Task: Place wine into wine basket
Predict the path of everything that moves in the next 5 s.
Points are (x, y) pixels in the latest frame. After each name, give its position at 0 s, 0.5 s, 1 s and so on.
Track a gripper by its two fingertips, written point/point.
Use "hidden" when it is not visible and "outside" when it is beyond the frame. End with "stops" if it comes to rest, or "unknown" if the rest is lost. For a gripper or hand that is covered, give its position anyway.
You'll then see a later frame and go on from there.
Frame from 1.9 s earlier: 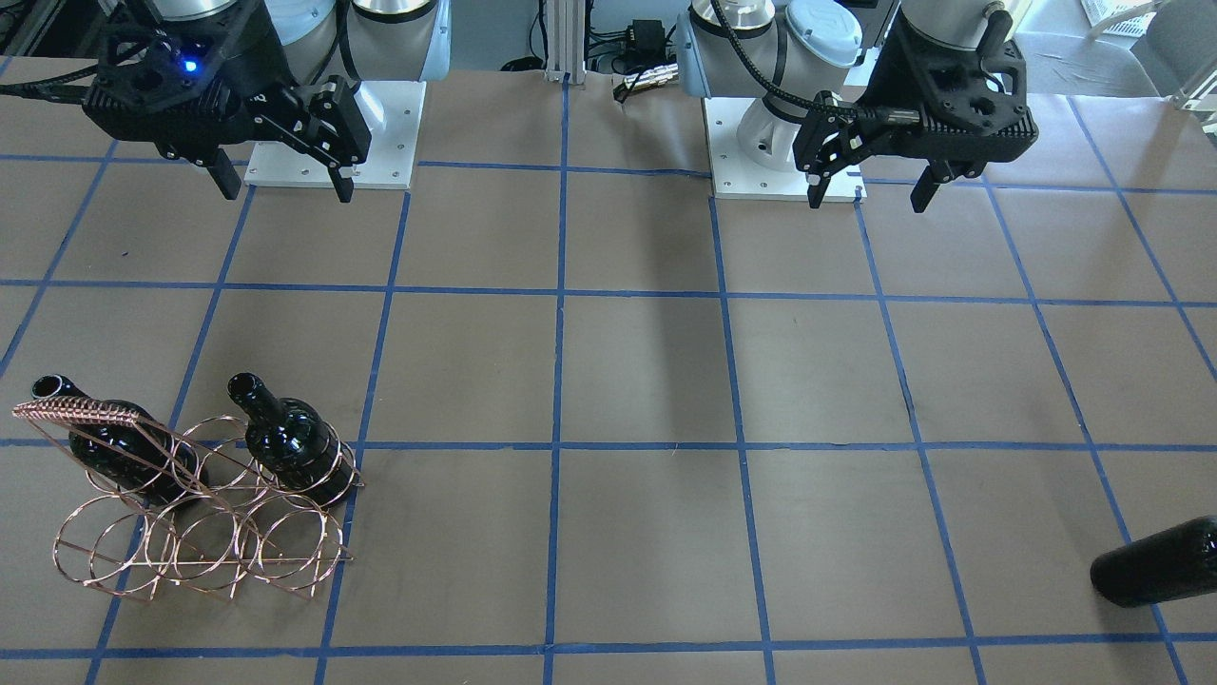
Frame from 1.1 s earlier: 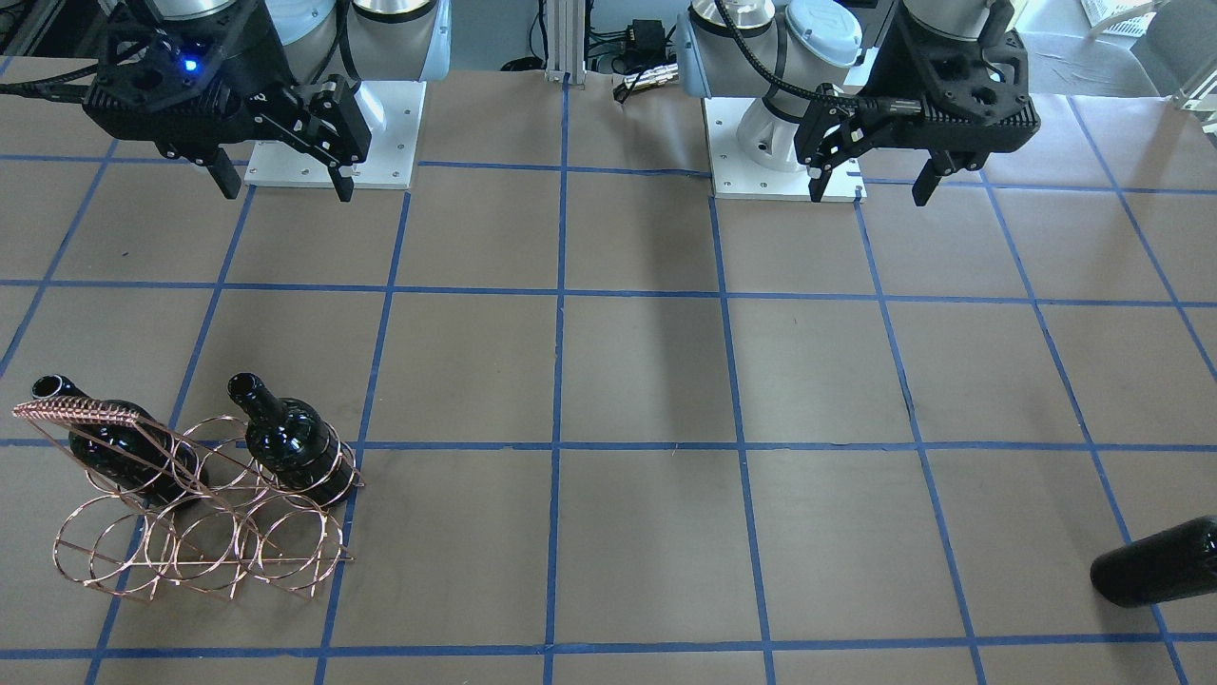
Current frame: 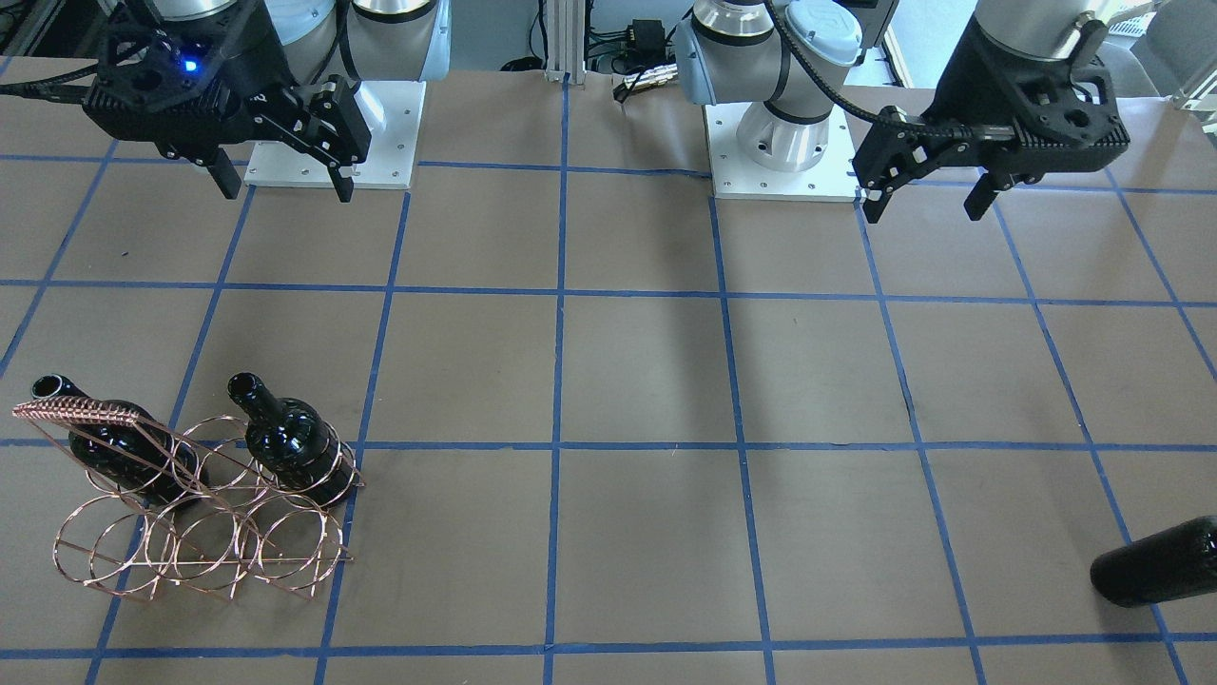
dark wine bottle: (1175, 559) (1175, 559) (1175, 559) (1175, 559) (1175, 559) (1175, 559) (1175, 559) (1175, 559) (1175, 559) (1153, 554) (1098, 540)
robot's left gripper: (965, 216)/(872, 219) (1088, 269)/(1000, 276) outside/(1163, 345) outside outside outside outside outside outside outside outside/(1207, 520)

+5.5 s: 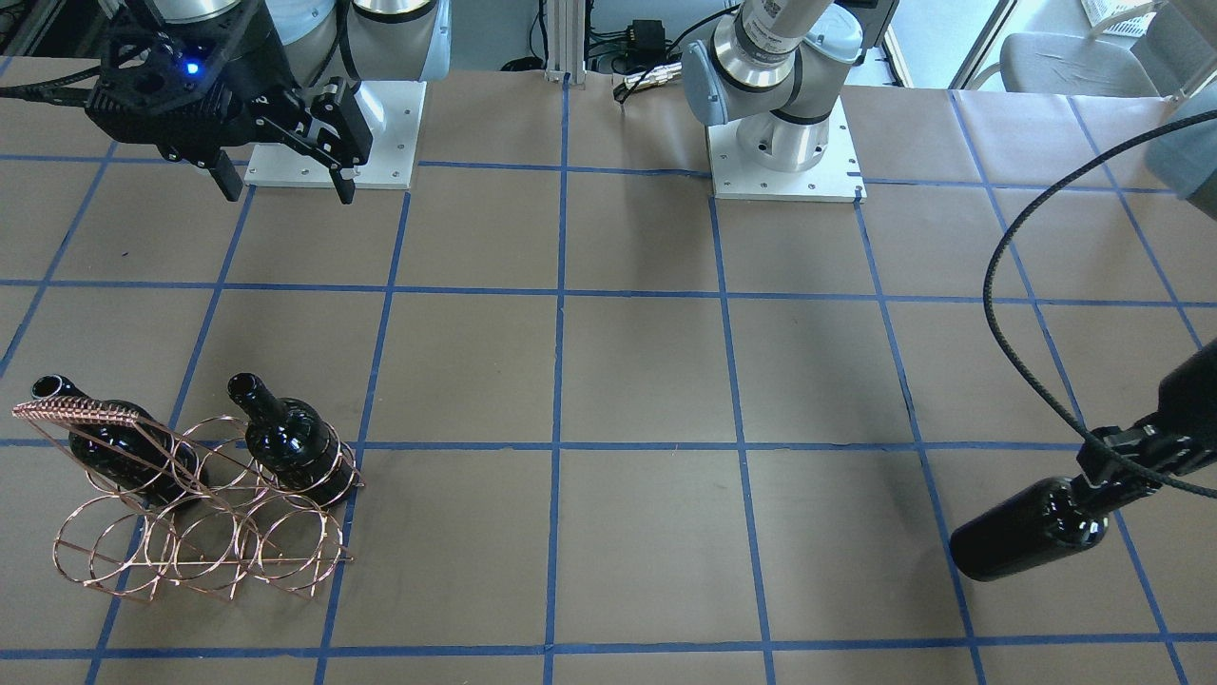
dark wine bottle: (1038, 525) (944, 488) (851, 451) (774, 419) (759, 406) (743, 392) (735, 392) (732, 388) (730, 384) stops
robot's left gripper: (1115, 490)/(1087, 494) (981, 461)/(954, 465) (865, 420)/(837, 424) (813, 381)/(786, 384) (789, 369)/(762, 372) (781, 364)/(755, 367) (776, 363)/(749, 365) (785, 350)/(734, 354) (879, 315)/(788, 326) (968, 277)/(880, 297) (993, 242)/(903, 260)
robot's right gripper: (348, 203)/(243, 199) (348, 203)/(243, 199) (348, 203)/(243, 200) (348, 203)/(243, 200) (348, 203)/(243, 200) (348, 203)/(243, 199) (348, 202)/(243, 199) (348, 201)/(243, 198) (355, 203)/(252, 199) (381, 224)/(279, 215) (465, 254)/(367, 237)

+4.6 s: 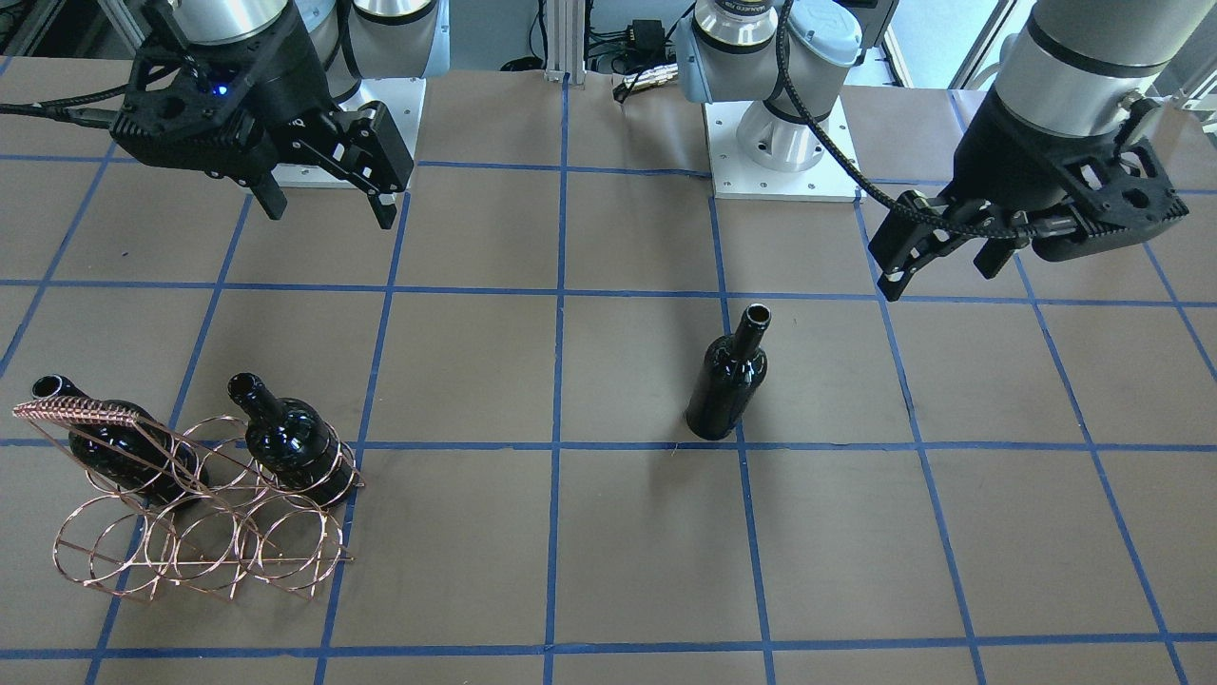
robot's left gripper: (975, 272)/(888, 293) (999, 237)/(908, 253) (1066, 223)/(969, 231) (1098, 215)/(1001, 222) (1119, 207)/(1023, 218) (1114, 210)/(1019, 220) (1113, 209)/(1018, 218) (1106, 208)/(1012, 217) stops
robot's right gripper: (390, 228)/(288, 218) (481, 258)/(385, 241) (586, 267)/(494, 246) (724, 284)/(635, 267) (768, 287)/(686, 274) (779, 306)/(699, 295) (774, 326)/(702, 314) (767, 335)/(713, 326) (757, 338)/(735, 335) (752, 336)/(743, 335) (773, 338)/(721, 330)

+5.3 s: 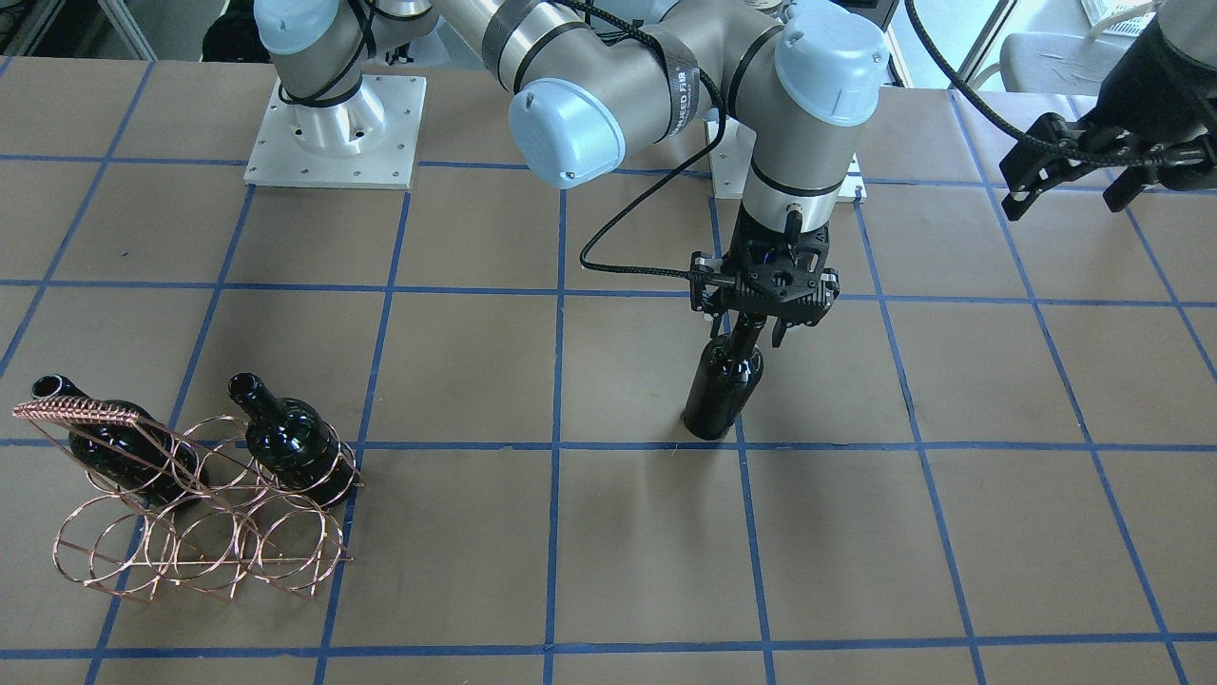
dark wine bottle: (724, 379) (698, 384) (672, 390) (610, 383) (423, 337) (253, 305) (222, 346) (191, 387) (170, 421) (181, 433) (193, 444)
robot's left gripper: (1104, 205)/(1011, 214) (1104, 205)/(1011, 214) (1102, 204)/(1010, 213) (1099, 205)/(1006, 213) (1049, 217)/(955, 217) (973, 217)/(876, 215) (913, 219)/(816, 220) (896, 220)/(802, 220) (894, 209)/(799, 208) (888, 209)/(794, 208) (883, 211)/(791, 210)
robot's right gripper: (773, 342)/(714, 333) (755, 345)/(723, 341) (745, 350)/(717, 347) (640, 352)/(609, 351) (422, 290)/(389, 292) (237, 259)/(201, 265) (147, 291)/(106, 299) (129, 356)/(88, 366) (124, 380)/(83, 391) (138, 398)/(99, 411) (168, 416)/(133, 429)

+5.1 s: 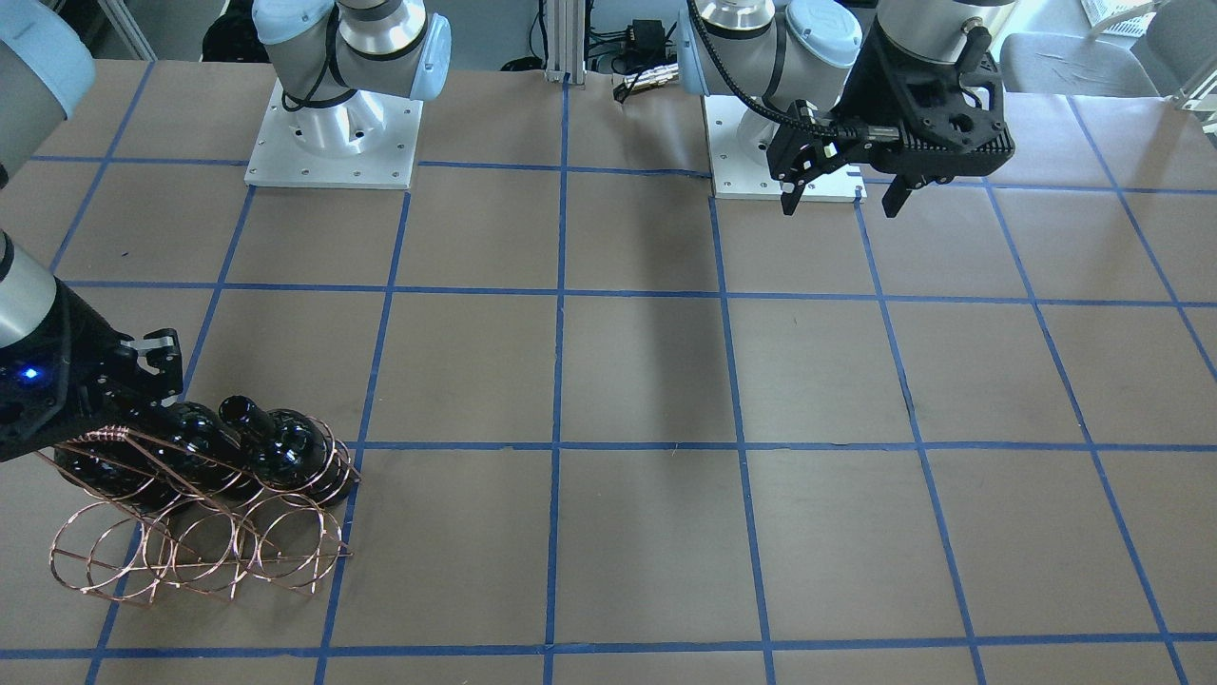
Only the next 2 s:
robot's right gripper: (171, 416)/(136, 429) (181, 391)/(90, 420) (174, 277)/(54, 304) (252, 188)/(137, 195) (303, 190)/(191, 190)

